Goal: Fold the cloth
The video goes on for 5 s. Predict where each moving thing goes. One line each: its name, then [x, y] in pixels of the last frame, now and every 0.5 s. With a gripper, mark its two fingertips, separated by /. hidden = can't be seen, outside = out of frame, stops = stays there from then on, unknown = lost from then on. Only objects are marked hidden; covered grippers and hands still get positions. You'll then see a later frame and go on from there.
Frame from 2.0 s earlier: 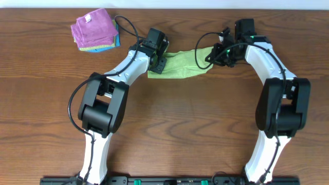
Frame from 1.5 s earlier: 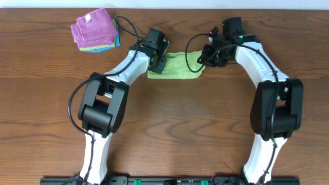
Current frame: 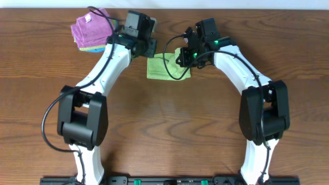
green cloth: [169, 66] [167, 66] [165, 66] [164, 67] [163, 66] [161, 65] [160, 64] [161, 63] stops
robot's left gripper: [150, 45]/[151, 45] [137, 38]/[137, 38] [131, 39]/[132, 39] [121, 37]/[121, 37] [121, 39]/[121, 39] [121, 39]/[122, 39] [121, 39]/[122, 39] [121, 39]/[122, 39] [118, 37]/[118, 37] [109, 36]/[109, 36] [110, 36]/[110, 36]
robot's right gripper: [176, 62]/[176, 62] [165, 63]/[165, 63] [158, 64]/[158, 64] [155, 68]/[155, 68] [152, 65]/[152, 65] [151, 67]/[151, 67] [150, 63]/[150, 63] [142, 59]/[159, 59] [134, 53]/[152, 53] [141, 61]/[160, 62] [141, 56]/[162, 57]

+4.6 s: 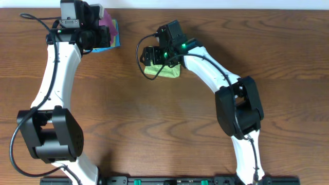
robot's left gripper: [109, 36]/[109, 36] [110, 36]/[110, 36] [117, 38]/[117, 38] [152, 57]/[152, 58] [153, 63]/[153, 63] [152, 63]/[153, 63] [158, 65]/[158, 65] [159, 61]/[159, 61] [159, 54]/[160, 55] [155, 55]/[155, 55] [154, 64]/[155, 64]
robot's right gripper: [140, 59]/[160, 59] [143, 58]/[164, 58] [153, 59]/[175, 59] [171, 55]/[190, 57] [178, 52]/[187, 54] [176, 57]/[176, 57] [175, 59]/[175, 59] [176, 59]/[176, 59] stops

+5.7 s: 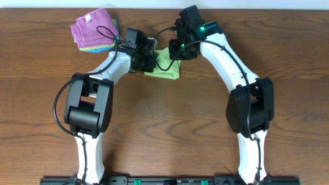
robot's left gripper: [155, 65]/[155, 65] [155, 64]/[156, 64] [155, 64]/[156, 64] [155, 64]/[156, 64] [156, 64]/[156, 64] [156, 64]/[157, 64] [156, 64]/[157, 64] [152, 62]/[153, 62] [145, 55]/[145, 55] [127, 55]/[128, 55] [128, 54]/[131, 54]
robot's right gripper: [170, 56]/[170, 56] [167, 58]/[167, 58] [164, 58]/[166, 58] [164, 59]/[164, 59] [162, 54]/[162, 54] [160, 49]/[161, 49] [156, 51]/[162, 51] [156, 51]/[162, 51] [152, 52]/[161, 52] [158, 46]/[171, 47] [166, 37]/[184, 37]

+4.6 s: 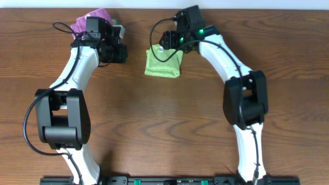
green cloth: [164, 61] [164, 61] [164, 61] [164, 61] [164, 61] [164, 61] [164, 61] [166, 61] [167, 61] [169, 47] [165, 33]
robot's left gripper: [127, 55]/[127, 55] [125, 54]/[136, 55] [134, 54]/[149, 55] [134, 57]/[149, 59] [135, 67]/[150, 68] [136, 67]/[150, 66] [141, 65]/[153, 64] [156, 68]/[162, 66] [161, 68]/[161, 68] [165, 49]/[165, 49] [162, 37]/[163, 37]
robot's right gripper: [160, 42]/[174, 43] [171, 36]/[190, 36] [200, 40]/[223, 40] [216, 54]/[246, 51] [240, 57]/[273, 57] [260, 109]/[297, 115] [248, 121]/[280, 129] [248, 119]/[279, 127] [247, 117]/[279, 125] [247, 116]/[279, 124] [246, 112]/[276, 120]

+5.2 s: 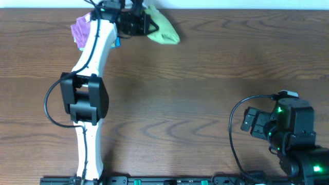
green cloth: [161, 27] [123, 20] [112, 16] [99, 16] [95, 16] [91, 17] [90, 18] [89, 20] [88, 22] [84, 23] [83, 23]
robot's left gripper: [156, 26]/[156, 26] [119, 19]/[119, 19] [106, 16]/[106, 16] [93, 16]/[93, 16] [90, 18]/[90, 18] [84, 22]/[84, 22] [80, 23]/[82, 23] [71, 24]/[91, 22] [67, 25]/[86, 21] [54, 21]/[75, 16] [33, 8]/[60, 4]
robot's right gripper: [244, 111]/[275, 118] [244, 110]/[275, 117] [244, 110]/[275, 117] [244, 110]/[275, 117] [244, 111]/[275, 118] [244, 111]/[275, 118] [243, 109]/[274, 115] [243, 109]/[274, 115] [243, 108]/[274, 115] [243, 105]/[274, 112] [245, 99]/[276, 105]

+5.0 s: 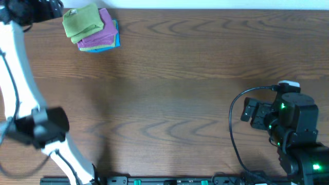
robot's left gripper: [33, 8]/[60, 4] [17, 22]/[54, 17] [31, 89]/[71, 85] [59, 125]/[95, 126] [68, 126]/[103, 132] [68, 127]/[103, 132] [66, 127]/[101, 131] [54, 104]/[93, 111] [72, 105]/[103, 112] [79, 109]/[107, 114] [84, 111]/[111, 117]
robot's right gripper: [245, 99]/[276, 105] [272, 110]/[311, 119] [284, 137]/[325, 148] [285, 152]/[327, 163] stops

